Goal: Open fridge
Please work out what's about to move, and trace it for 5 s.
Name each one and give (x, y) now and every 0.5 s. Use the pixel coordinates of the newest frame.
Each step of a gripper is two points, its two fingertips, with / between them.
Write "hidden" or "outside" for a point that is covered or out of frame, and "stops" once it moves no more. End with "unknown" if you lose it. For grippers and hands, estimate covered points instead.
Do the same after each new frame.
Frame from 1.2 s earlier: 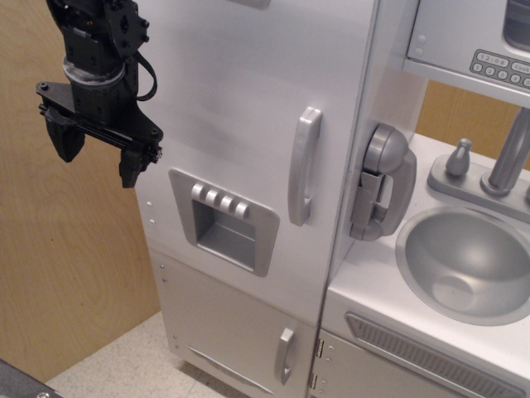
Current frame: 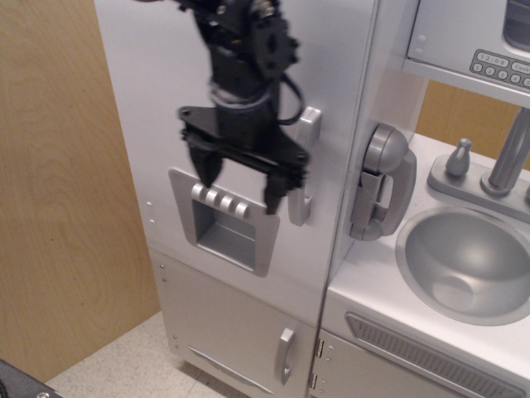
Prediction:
white fridge door with handle and ice dispenser: (240, 141) (240, 141) (240, 141) (236, 143) (222, 151) (210, 157) (206, 159) (205, 159) (205, 159) (172, 181) (139, 203)
black two-finger gripper: (208, 185)/(271, 214) (249, 172)/(312, 200) (276, 164)/(332, 191) (271, 175)/(306, 195) (238, 192)/(265, 208) (240, 219)/(283, 246) (282, 259)/(344, 297) (320, 248)/(389, 286) (314, 209)/(380, 242) (227, 212)/(288, 250) (167, 228)/(226, 270)

